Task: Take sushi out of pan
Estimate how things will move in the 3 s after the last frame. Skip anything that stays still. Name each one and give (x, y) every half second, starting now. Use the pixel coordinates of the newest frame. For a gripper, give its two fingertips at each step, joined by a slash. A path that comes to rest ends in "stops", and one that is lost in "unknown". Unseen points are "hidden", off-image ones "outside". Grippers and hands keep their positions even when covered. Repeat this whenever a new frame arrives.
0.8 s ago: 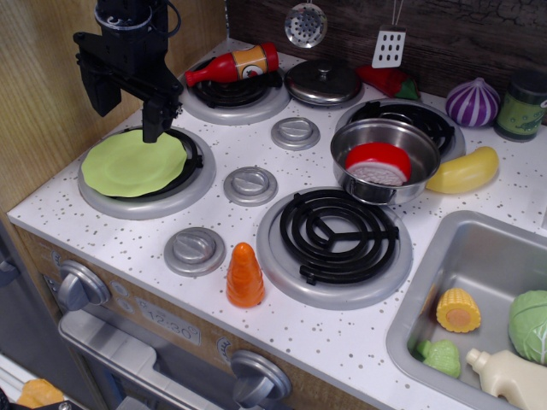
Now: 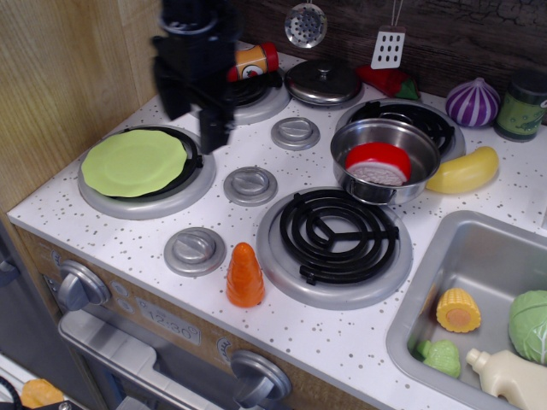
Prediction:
red and white sushi: (378, 165) (378, 165) (378, 165) (378, 165) (378, 165) (376, 168) (363, 185)
black gripper: (174, 118)/(209, 153) (242, 123)/(270, 156) (309, 128)/(331, 158) (366, 136)/(383, 165) (373, 154)/(399, 185) (374, 160)/(394, 187) (363, 178)/(385, 205)

